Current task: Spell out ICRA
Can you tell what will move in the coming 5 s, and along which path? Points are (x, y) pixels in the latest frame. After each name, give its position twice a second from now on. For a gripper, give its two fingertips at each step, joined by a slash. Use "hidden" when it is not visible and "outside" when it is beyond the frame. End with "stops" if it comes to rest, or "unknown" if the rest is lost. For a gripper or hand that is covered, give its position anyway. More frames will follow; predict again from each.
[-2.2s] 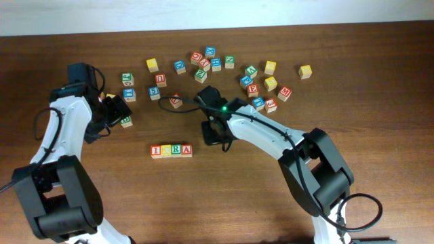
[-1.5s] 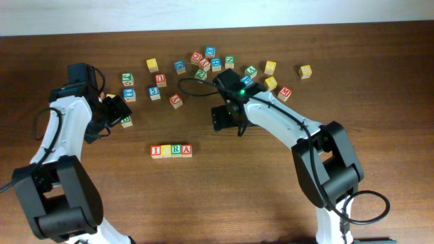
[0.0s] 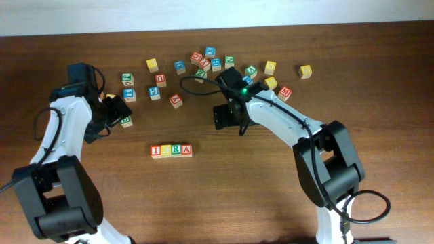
robot's left gripper: (99, 135)/(126, 116) (90, 94)/(115, 75) (82, 123)/(111, 103) (58, 133)/(92, 116) (69, 143)/(102, 131) (73, 152)/(106, 142) (93, 154)/(124, 144) (101, 161)/(130, 150) (100, 161)/(131, 151) (96, 157)/(135, 155) (96, 157)/(135, 155)

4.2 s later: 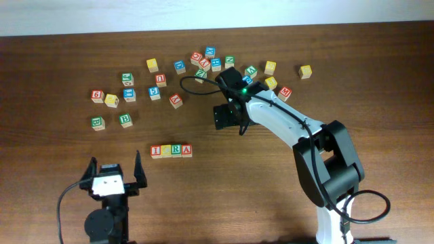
robot's right gripper: (220, 122)/(249, 118) (220, 122)/(249, 118) (220, 122)/(249, 118) (220, 122)/(249, 118) (220, 122)/(249, 118) (222, 120)/(251, 117) (285, 66)/(320, 74) (289, 84)/(324, 91) (293, 137)/(324, 141) (307, 143)/(338, 146) (314, 139)/(344, 140)

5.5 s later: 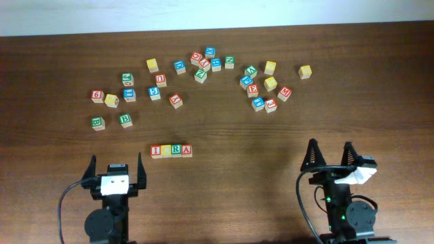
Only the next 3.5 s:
robot's right gripper: (313, 140)/(342, 144) (310, 143)/(339, 148) (309, 143)/(338, 148) (305, 147)/(341, 144) stops

